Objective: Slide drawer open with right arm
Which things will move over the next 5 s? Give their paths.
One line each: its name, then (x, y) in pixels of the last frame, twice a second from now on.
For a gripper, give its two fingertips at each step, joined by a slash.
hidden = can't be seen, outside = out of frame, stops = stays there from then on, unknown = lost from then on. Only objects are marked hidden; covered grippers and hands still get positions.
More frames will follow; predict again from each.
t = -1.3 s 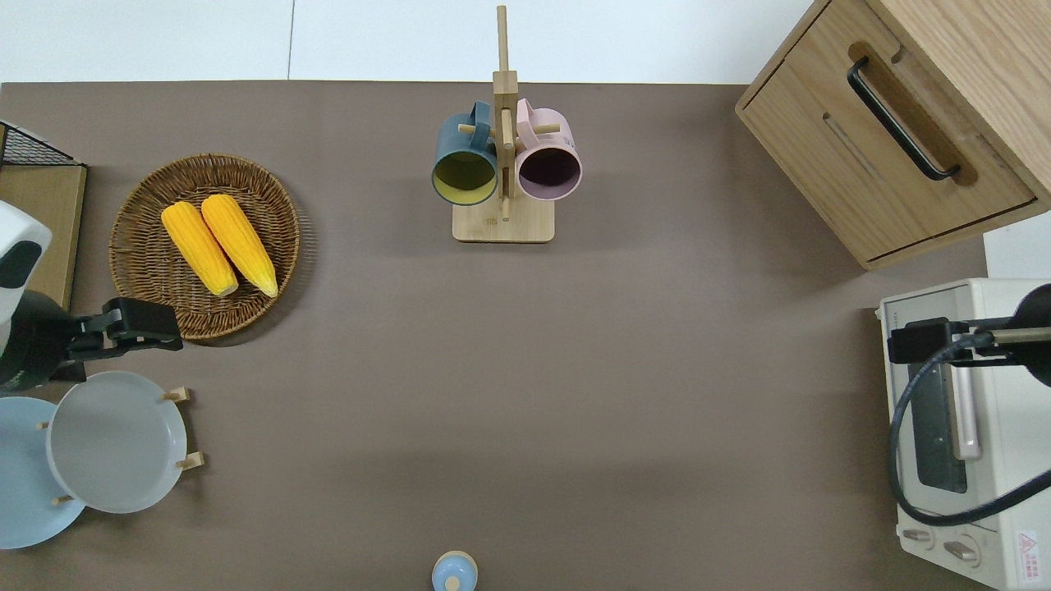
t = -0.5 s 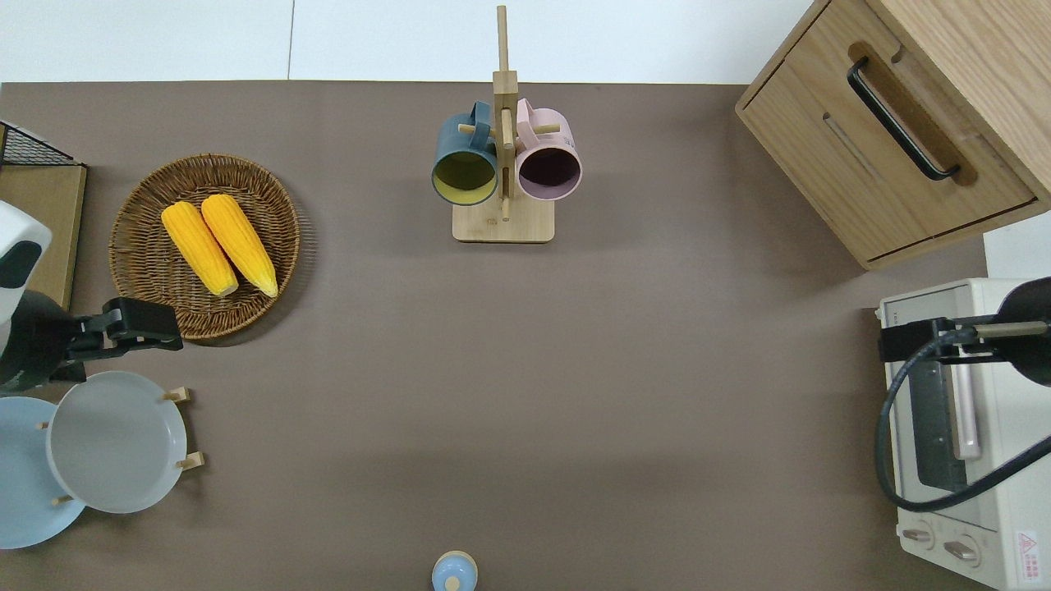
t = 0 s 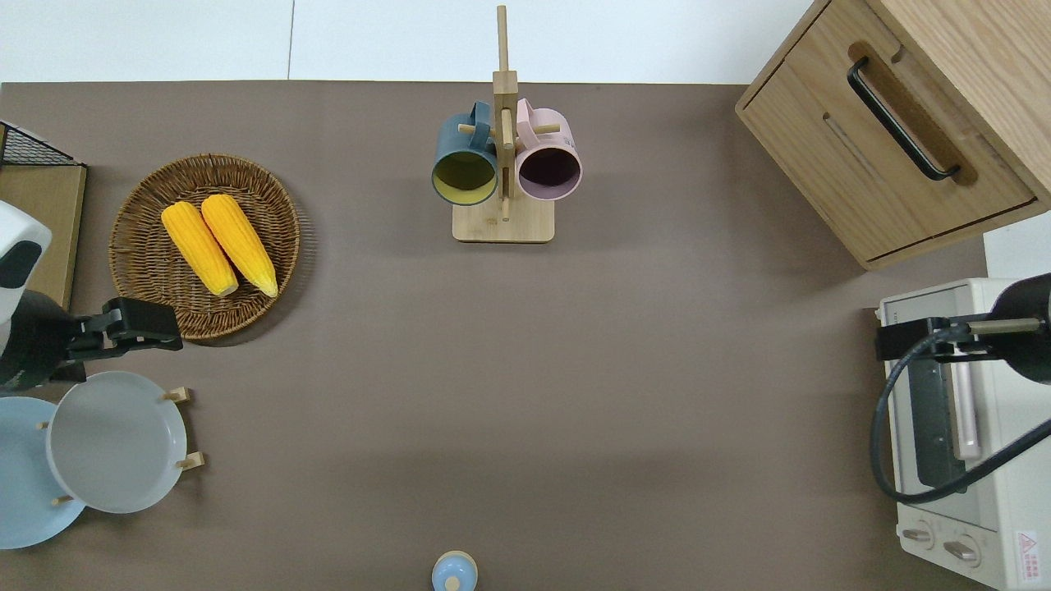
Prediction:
right gripper: (879, 333)/(879, 353) (931, 294)/(931, 313) (984, 254)/(983, 272) (1033, 213)/(1031, 231) (995, 173)/(991, 189) (947, 139)/(940, 152) (929, 120)/(921, 132) (927, 112)/(917, 126) (924, 107)/(915, 123) (918, 109)/(911, 122) (906, 118)/(903, 127)

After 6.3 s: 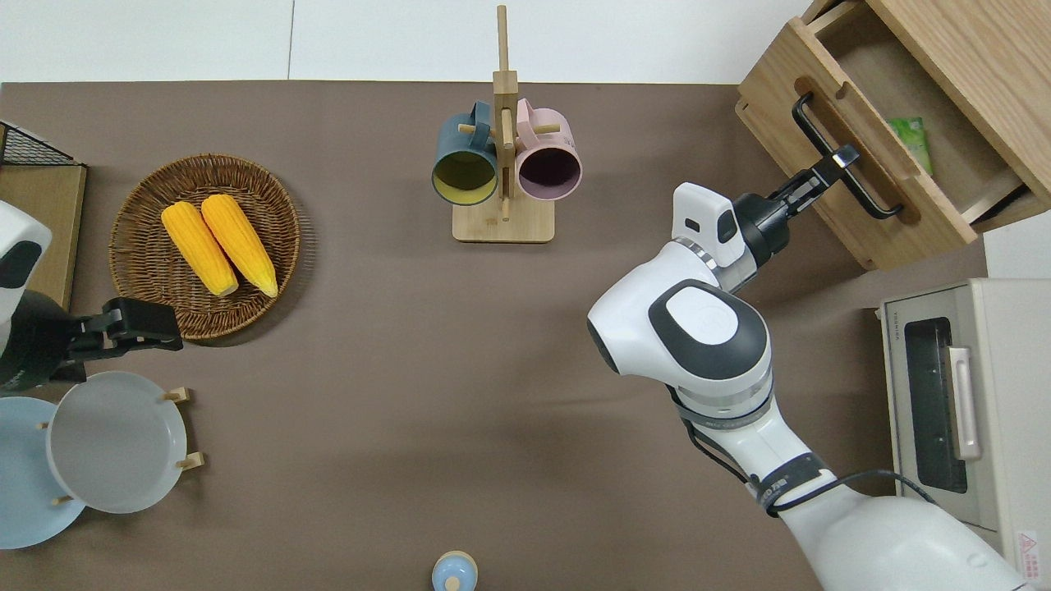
wooden drawer with black handle: (943, 105) (902, 133) (865, 160) (845, 175) (838, 179) (834, 183) stops
small green packet: (908, 146) (867, 174) (828, 201) (806, 217) (801, 222) (796, 226) stops
right gripper: (852, 153)/(849, 161) (809, 183)/(807, 191) (769, 211)/(767, 219) (745, 230)/(744, 238) (738, 234)/(737, 242) (734, 235)/(732, 245) (735, 231)/(732, 246) (731, 231)/(728, 246) (758, 248)/(756, 264) (788, 265)/(787, 283) (790, 280)/(791, 300)

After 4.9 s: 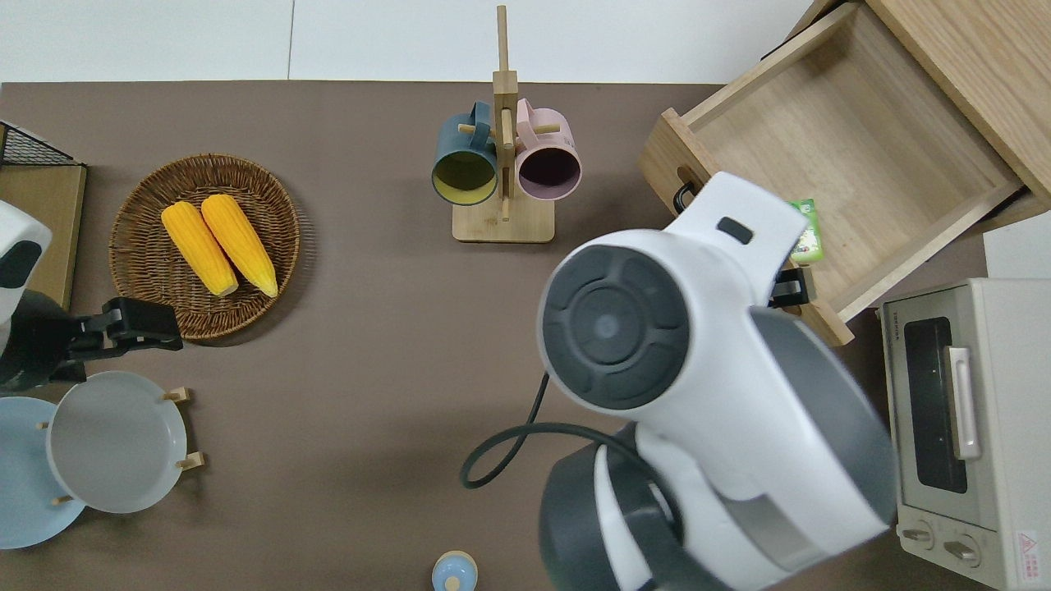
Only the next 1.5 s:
right gripper: (810, 277)/(810, 297) (749, 286)/(750, 305) (832, 276)/(837, 296) (860, 279)/(864, 300)

